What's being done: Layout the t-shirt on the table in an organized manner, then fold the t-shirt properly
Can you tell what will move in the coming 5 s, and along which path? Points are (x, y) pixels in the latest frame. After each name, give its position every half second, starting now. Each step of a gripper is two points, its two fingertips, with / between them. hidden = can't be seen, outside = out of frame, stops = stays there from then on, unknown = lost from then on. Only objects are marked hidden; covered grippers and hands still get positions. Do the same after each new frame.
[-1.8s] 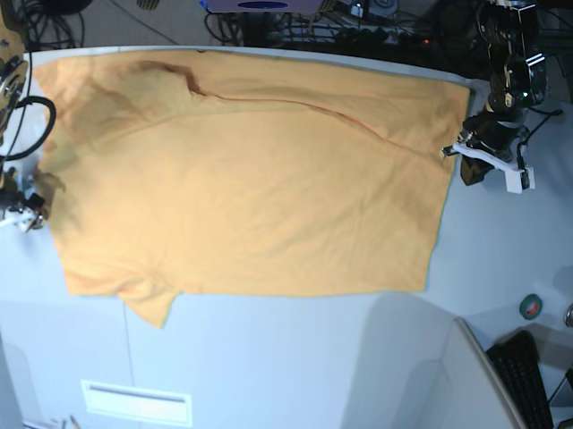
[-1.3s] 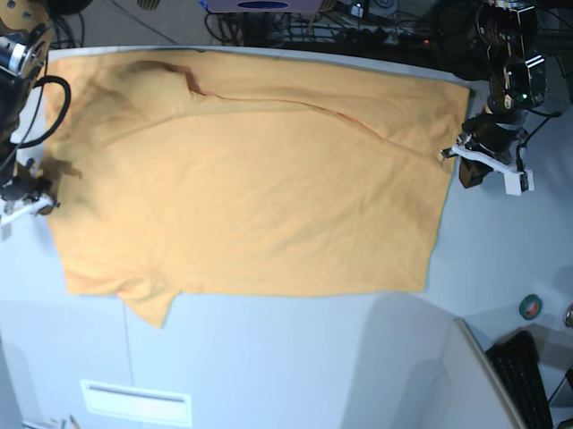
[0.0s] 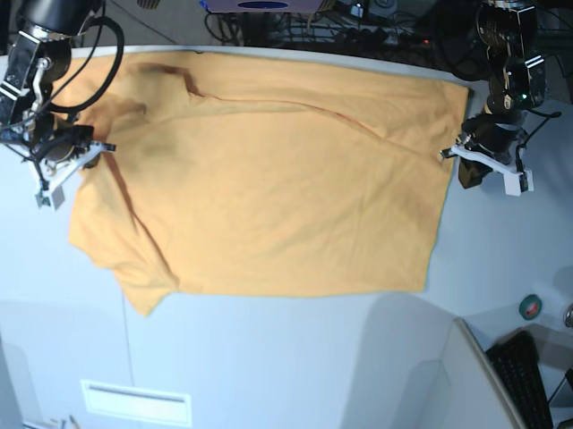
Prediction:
robot's left gripper: (466, 183)/(466, 183) (465, 182)/(465, 182) (465, 175)/(465, 175) (469, 177)/(469, 177) (470, 193)/(470, 193) (468, 189)/(468, 189) (468, 189)/(468, 189) (483, 220)/(469, 225) (442, 226)/(418, 234) (429, 228)/(429, 229) (432, 215)/(431, 215)
robot's right gripper: (91, 168)/(90, 168) (64, 229)/(46, 219) (75, 227)/(60, 215) (73, 232)/(68, 228) (71, 230)/(71, 230) (76, 247)/(62, 237) (82, 241)/(75, 235) (78, 239)/(77, 238) stops

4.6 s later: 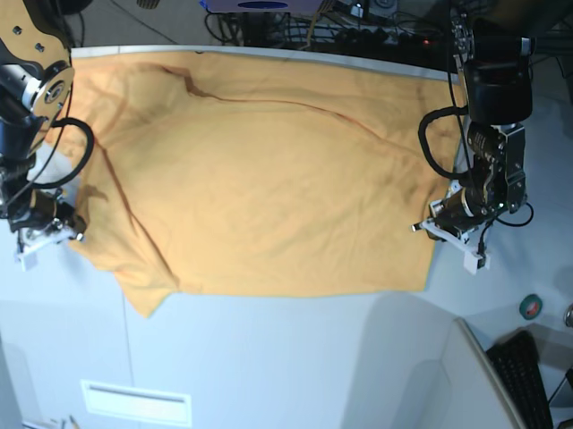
orange t-shirt: (252, 175) (250, 170) (249, 165) (249, 163) (249, 162) (249, 162) (249, 162) (247, 167) (249, 174) (249, 175) (247, 168)
robot's left gripper: (431, 231)/(430, 232) (432, 204)/(431, 204) (421, 155)/(420, 155) (434, 146)/(413, 145) (470, 219)/(443, 227) (439, 226)/(412, 235) (426, 228)/(425, 228) (419, 274)/(418, 274) (416, 307)/(415, 307) (411, 289)/(410, 289) (407, 264)/(406, 264)
robot's right gripper: (77, 239)/(76, 238) (77, 238)/(76, 237) (79, 238)/(78, 238) (79, 237)/(79, 237) (80, 238)/(79, 237) (78, 237)/(77, 237) (78, 237)/(77, 237) (81, 266)/(80, 265) (84, 301)/(83, 301) (79, 274)/(78, 274) (69, 260)/(68, 260)

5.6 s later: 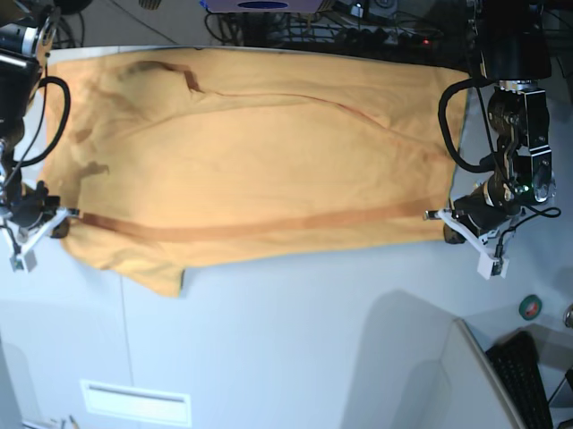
orange t-shirt: (245, 157) (244, 147) (243, 139) (241, 131) (240, 127) (240, 123) (240, 122) (240, 121) (240, 121) (242, 122) (253, 147)
robot's left gripper: (447, 235)/(445, 235) (443, 215)/(442, 214) (451, 189)/(450, 189) (452, 181)/(451, 181) (450, 169)/(449, 168) (449, 143)/(448, 143) (454, 142)/(452, 142) (452, 130)/(451, 129) (515, 141)/(475, 140) (417, 141)/(417, 141) (433, 191)/(433, 191)
robot's right gripper: (62, 240)/(61, 240) (45, 222)/(44, 222) (45, 200)/(44, 200) (36, 172)/(35, 172) (31, 159)/(31, 159) (46, 130)/(45, 130) (32, 139)/(31, 139) (42, 121)/(41, 121) (34, 120)/(13, 120) (49, 142)/(49, 142) (81, 177)/(81, 177)

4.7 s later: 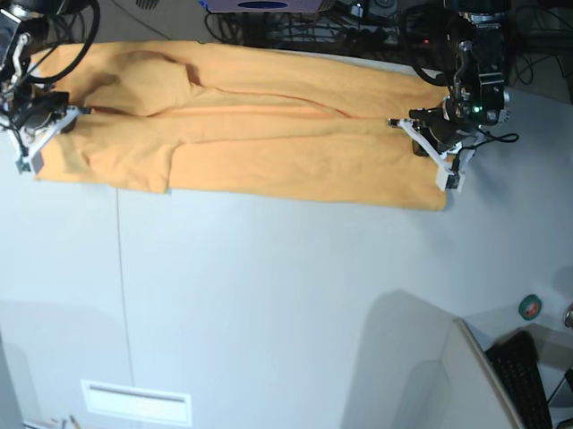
orange t-shirt: (244, 123) (259, 163) (262, 171) (262, 172) (262, 173) (264, 173) (265, 173) (270, 173) (284, 174) (261, 175) (247, 174)
robot's left gripper: (421, 146)/(421, 146) (436, 195)/(436, 195) (450, 189)/(450, 189) (453, 182)/(453, 182) (458, 183)/(458, 183) (489, 199)/(489, 199) (492, 179)/(460, 187) (461, 181)/(455, 183) (490, 201)/(488, 201) (386, 191)/(383, 190) (329, 184)/(326, 184)
robot's right gripper: (70, 134)/(69, 134) (79, 187)/(79, 187) (95, 229)/(95, 229) (118, 211)/(118, 211) (112, 210)/(112, 210) (108, 219)/(108, 219) (109, 213)/(109, 213) (110, 205)/(109, 205) (109, 198)/(108, 198) stops

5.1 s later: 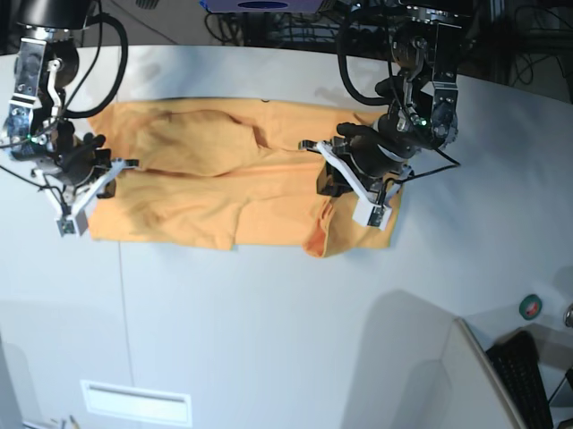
robot's left gripper: (326, 188)/(323, 187) (313, 184)/(310, 183) (310, 195)/(307, 194) (308, 193)/(305, 192) (301, 188)/(298, 187) (310, 191)/(279, 182) (308, 183)/(308, 183) (332, 177)/(332, 177) (362, 171)/(362, 171) (354, 199)/(354, 199) (416, 171)/(416, 171)
robot's right gripper: (109, 200)/(109, 200) (109, 200)/(109, 200) (109, 200)/(109, 200) (109, 204)/(109, 204) (109, 206)/(108, 206) (109, 206)/(108, 206) (109, 206)/(108, 206) (112, 209)/(112, 209) (111, 214)/(111, 214) (111, 213)/(111, 213) (78, 201)/(65, 197)

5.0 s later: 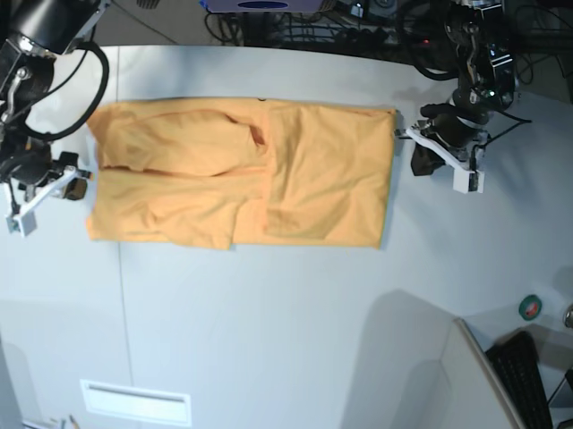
orange t-shirt: (240, 173) (240, 173) (236, 175) (232, 177) (218, 186) (232, 191) (262, 192) (274, 189) (279, 188) stops
robot's left gripper: (416, 171)/(416, 171) (435, 170)/(435, 170) (391, 185)/(391, 185) (371, 189)/(371, 189) (344, 203)/(344, 203) (332, 214)/(332, 214) (333, 209)/(333, 209) (345, 199)/(345, 199) (343, 200)/(343, 200) (439, 177)/(439, 177) (497, 162)/(497, 162)
robot's right gripper: (78, 201)/(65, 197) (104, 184)/(80, 175) (127, 189)/(104, 179) (123, 188)/(117, 185) (115, 211)/(113, 211) (170, 234)/(167, 234) (264, 218)/(262, 219) (287, 214)/(284, 214) (311, 209)/(308, 209) (331, 198)/(300, 206) (381, 175)/(350, 193)

